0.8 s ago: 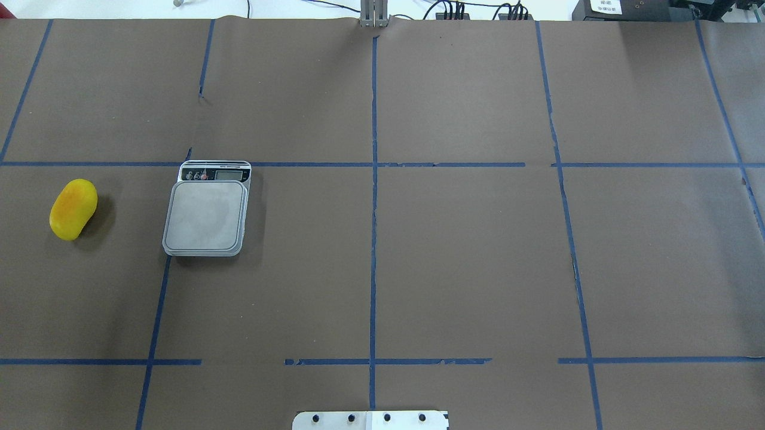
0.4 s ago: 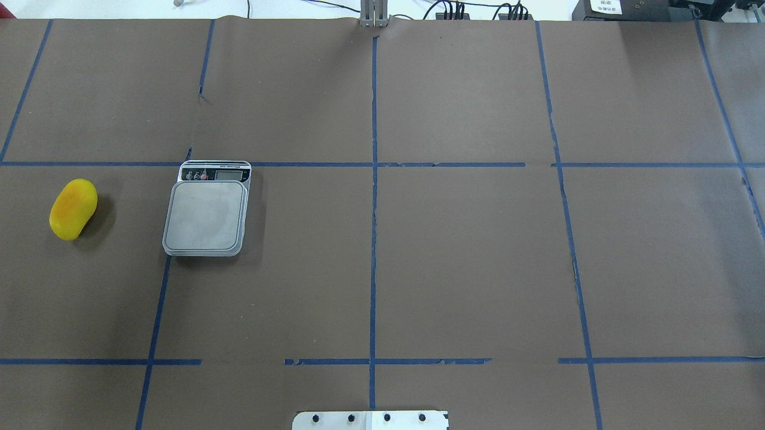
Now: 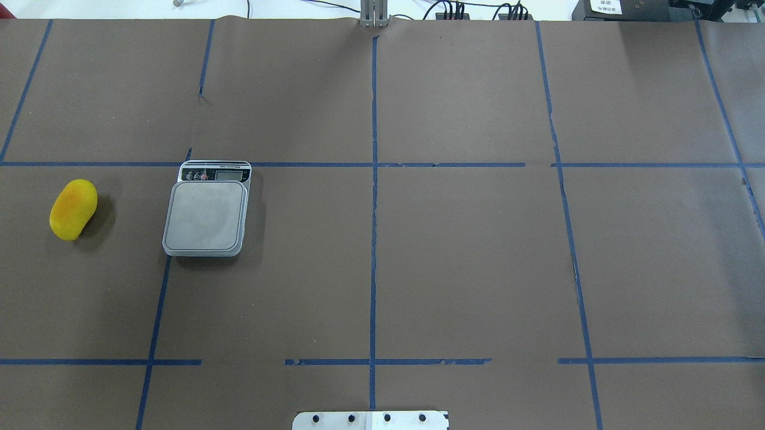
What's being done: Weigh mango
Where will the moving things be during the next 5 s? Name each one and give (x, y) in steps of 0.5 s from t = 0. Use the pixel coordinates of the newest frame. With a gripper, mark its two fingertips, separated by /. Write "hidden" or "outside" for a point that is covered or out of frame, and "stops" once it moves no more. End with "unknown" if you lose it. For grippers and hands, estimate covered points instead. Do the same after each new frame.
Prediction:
yellow mango: (73, 209) (73, 209) (73, 209) (77, 210) (80, 210) (66, 183) (109, 167) (181, 190) (206, 202) stops
robot's left gripper: outside (8, 184)/(55, 189) (26, 194)/(70, 201) (56, 208)/(96, 214) (73, 213)/(100, 217) (60, 194)/(89, 197) (89, 167)/(122, 167) (185, 199)/(213, 197) (195, 207)/(223, 205) (179, 196)/(222, 193) (84, 142)/(134, 149)

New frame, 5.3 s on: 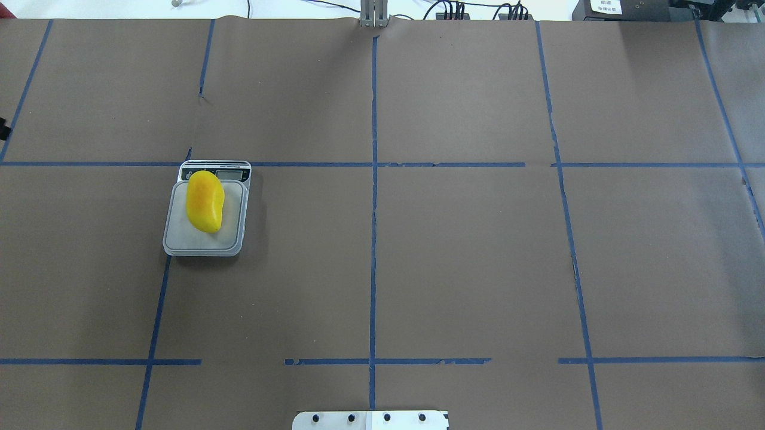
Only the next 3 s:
robot's left gripper: outside/(9, 135) outside outside outside outside stops

